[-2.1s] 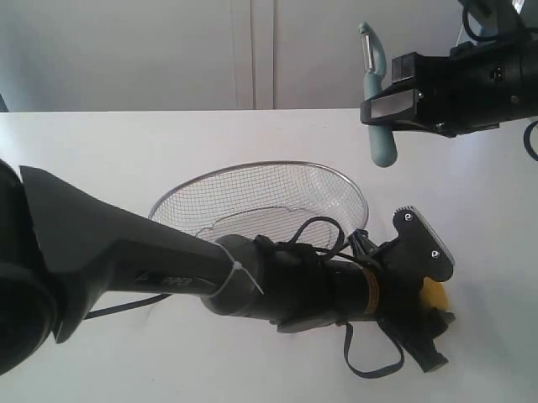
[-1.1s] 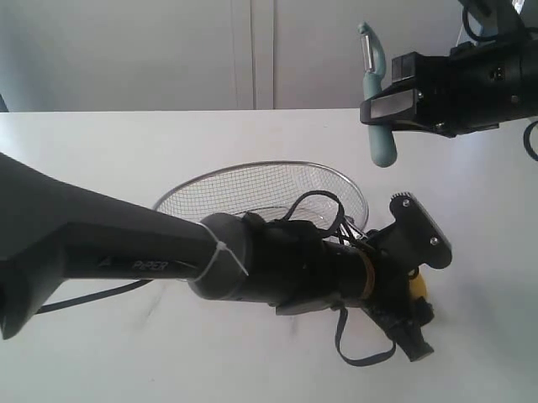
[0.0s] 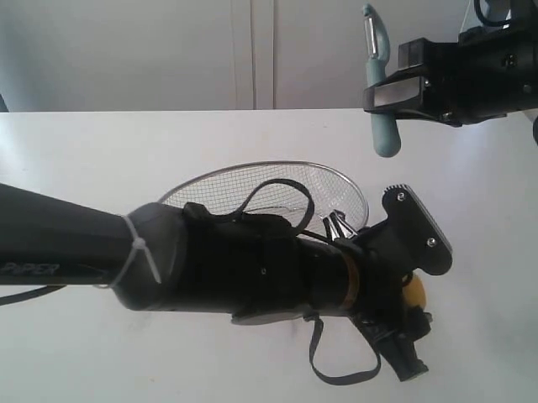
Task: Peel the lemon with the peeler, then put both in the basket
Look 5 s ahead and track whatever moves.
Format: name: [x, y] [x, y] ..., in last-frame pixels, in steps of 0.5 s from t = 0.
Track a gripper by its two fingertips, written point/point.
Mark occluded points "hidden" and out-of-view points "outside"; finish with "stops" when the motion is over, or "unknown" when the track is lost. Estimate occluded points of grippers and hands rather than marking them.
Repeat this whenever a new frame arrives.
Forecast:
yellow lemon: [403, 294] [386, 279] [356, 244] [330, 204] [305, 161] [277, 121] [247, 115] [244, 117] [238, 131] [241, 138] [244, 139]
teal peeler: [381, 83] [381, 83] [382, 85] [383, 86] [384, 87] [384, 88] [379, 99] [363, 120] [350, 144] [321, 173] [302, 181]
robot's left gripper: [394, 268]/[435, 328] [378, 255]/[421, 315] [350, 221]/[395, 272] [328, 203]/[374, 246] [295, 147]/[345, 177] [272, 113]/[314, 128] [238, 112]/[274, 126] [243, 91]/[276, 114] [239, 123]/[271, 148] [242, 124]/[272, 151] [248, 126]/[276, 157]
robot's right gripper: [365, 102]/[380, 109] [365, 102]/[380, 109] [366, 105]/[381, 111] [368, 106]/[383, 112] [368, 108]/[384, 113] [368, 108]/[384, 114] [366, 120]/[381, 125] [355, 137]/[370, 142] [338, 162]/[352, 167] [307, 193]/[321, 196] [287, 197]/[299, 203]

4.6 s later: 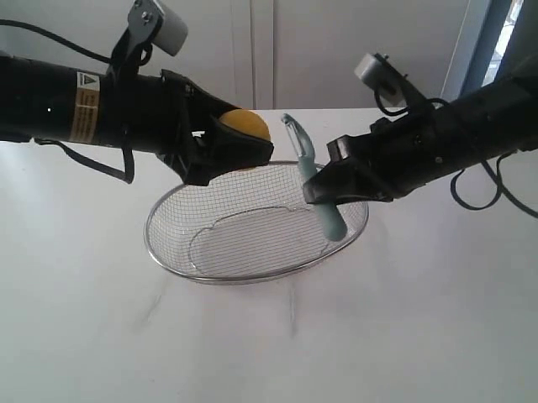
teal peeler: [314, 179] [299, 181] [294, 177] [291, 172] [291, 160] [292, 171] [291, 177] [290, 168] [292, 160] [293, 170] [288, 181]
robot's right gripper: [303, 198]/[317, 201] [285, 197]/[297, 203] [283, 199]/[295, 206] [278, 188]/[289, 196] [279, 169]/[290, 176] [282, 192]/[293, 198] [276, 195]/[287, 203] [278, 179]/[288, 187] [281, 170]/[292, 176] [283, 187]/[295, 193] [275, 193]/[286, 201]

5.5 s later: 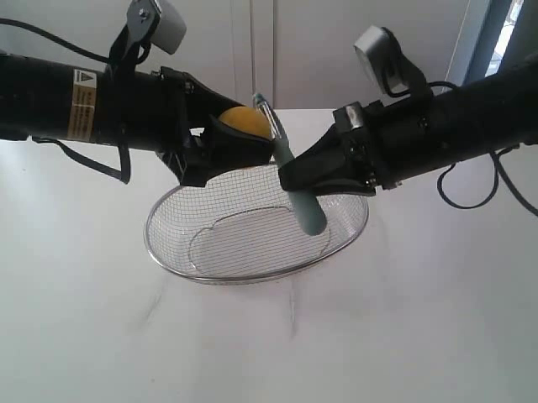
teal peeler: [290, 166] [296, 169] [302, 172] [300, 182] [290, 178] [288, 148] [290, 146] [310, 138] [334, 127] [348, 123] [347, 127]
robot's right gripper: [277, 180]/[288, 188] [276, 162]/[286, 169] [290, 173]/[303, 178] [288, 197]/[301, 203] [277, 192]/[288, 200] [275, 169]/[286, 176] [278, 164]/[288, 170] [300, 172]/[313, 175] [328, 156]/[344, 157] [343, 140]/[360, 139] [348, 142]/[366, 140]

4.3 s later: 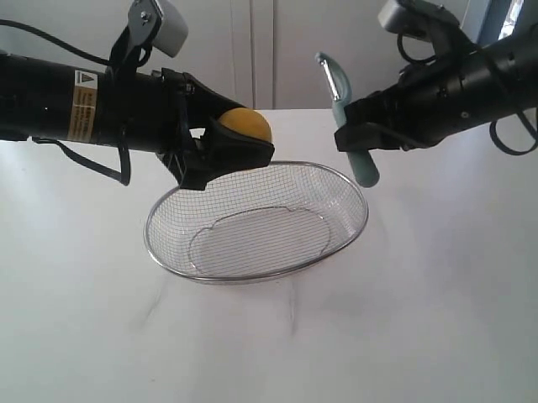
teal peeler: [348, 121] [347, 126] [346, 130] [338, 161] [330, 191] [333, 211] [337, 221] [339, 225] [340, 227] [338, 223] [321, 207]
oval wire mesh basket: [256, 222] [256, 222] [256, 222] [256, 222] [256, 222] [267, 225] [275, 228] [277, 229] [278, 231] stops
robot's right gripper: [338, 142]/[355, 142] [346, 140]/[363, 139] [338, 151]/[356, 148] [308, 176]/[325, 172] [317, 204]/[334, 200] [324, 229]/[342, 226] [328, 239]/[346, 236] [326, 243]/[345, 242] [327, 246]/[346, 245] [325, 239]/[344, 238] [318, 219]/[330, 210]

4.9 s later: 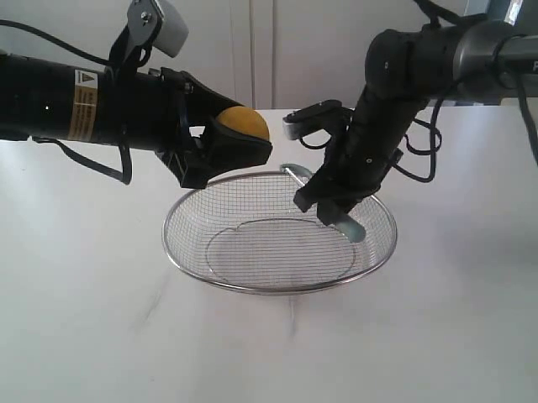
yellow lemon: [241, 134] [241, 134] [241, 134] [241, 134] [241, 134] [241, 134] [241, 134] [241, 134] [241, 134] [234, 131] [202, 112]
teal peeler: [324, 203] [308, 221] [292, 239] [277, 257] stops
robot's left gripper: [245, 120]/[273, 153] [245, 120]/[273, 153] [245, 120]/[273, 153] [245, 120]/[273, 153] [245, 120]/[273, 153] [245, 120]/[273, 153] [245, 120]/[273, 153] [245, 120]/[273, 153] [245, 120]/[273, 153] [238, 119]/[270, 145] [210, 113]/[252, 120]
robot's right gripper: [321, 222]/[335, 214] [310, 229]/[319, 217] [309, 236]/[318, 225] [306, 240]/[321, 221] [304, 239]/[322, 222] [317, 220]/[318, 219] [328, 215]/[328, 215] [399, 192]/[399, 192] [495, 190]/[495, 190] stops

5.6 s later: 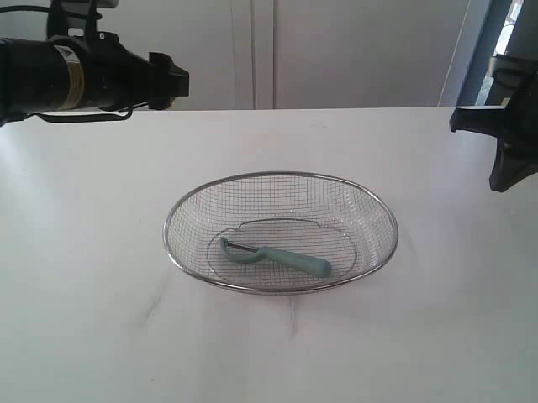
yellow lemon: [157, 85] [120, 54] hidden [74, 186] [149, 193] [225, 199] [248, 206] [255, 210] [256, 213] [256, 221] [253, 227]
robot's left gripper: [138, 76]/[190, 75] [52, 10]/[103, 54] outside/[40, 149] [59, 168]/[109, 194] [146, 193]/[189, 219] [219, 192]/[259, 214] [242, 201]/[282, 221] [243, 201]/[283, 221] [244, 201]/[284, 220] [239, 197]/[288, 222] [231, 196]/[278, 222]

